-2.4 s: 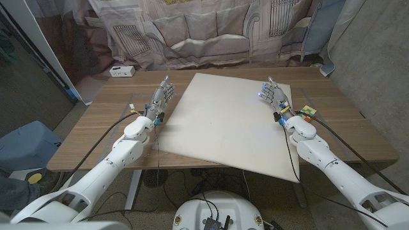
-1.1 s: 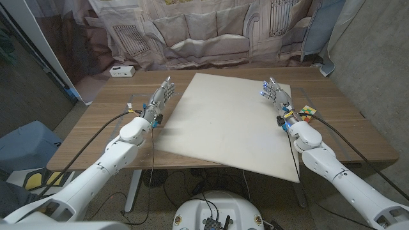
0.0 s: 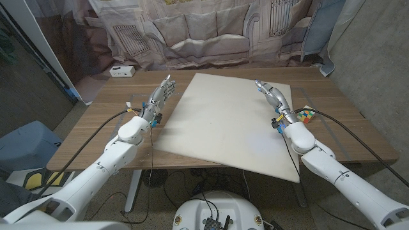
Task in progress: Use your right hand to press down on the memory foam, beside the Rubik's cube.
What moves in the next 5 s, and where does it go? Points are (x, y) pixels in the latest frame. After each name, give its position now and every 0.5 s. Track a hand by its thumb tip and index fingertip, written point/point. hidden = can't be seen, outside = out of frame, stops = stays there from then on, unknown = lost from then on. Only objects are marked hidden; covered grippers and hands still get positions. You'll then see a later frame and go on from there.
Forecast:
right robot hand: (256, 80)/(257, 81) (250, 85)/(252, 82) (245, 89)/(249, 83) (241, 93)/(248, 83) (238, 97)/(246, 84) (234, 102)/(242, 87) (232, 106)/(239, 89) (233, 108)/(239, 92) (233, 109)/(240, 94) (233, 111)/(241, 97) (234, 113)/(241, 99)

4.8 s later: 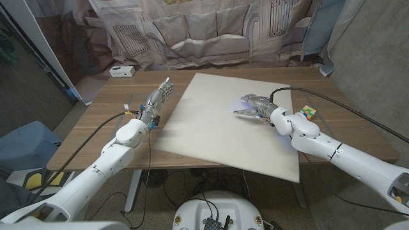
right robot hand: (233, 112)/(241, 98) (234, 114)/(242, 100) (235, 116)/(242, 102) (235, 117)/(243, 104) (235, 118)/(242, 104) (235, 118)/(242, 104) stops

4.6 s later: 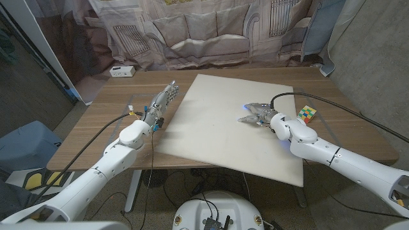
right robot hand: (238, 120)/(245, 105) (238, 120)/(244, 105) (238, 116)/(243, 101) (238, 112)/(243, 96) (237, 107)/(244, 93) (236, 103)/(244, 89) (235, 99)/(244, 88) (235, 95)/(244, 85) (236, 91)/(245, 83) (240, 85)/(246, 80) (247, 81)/(250, 78)

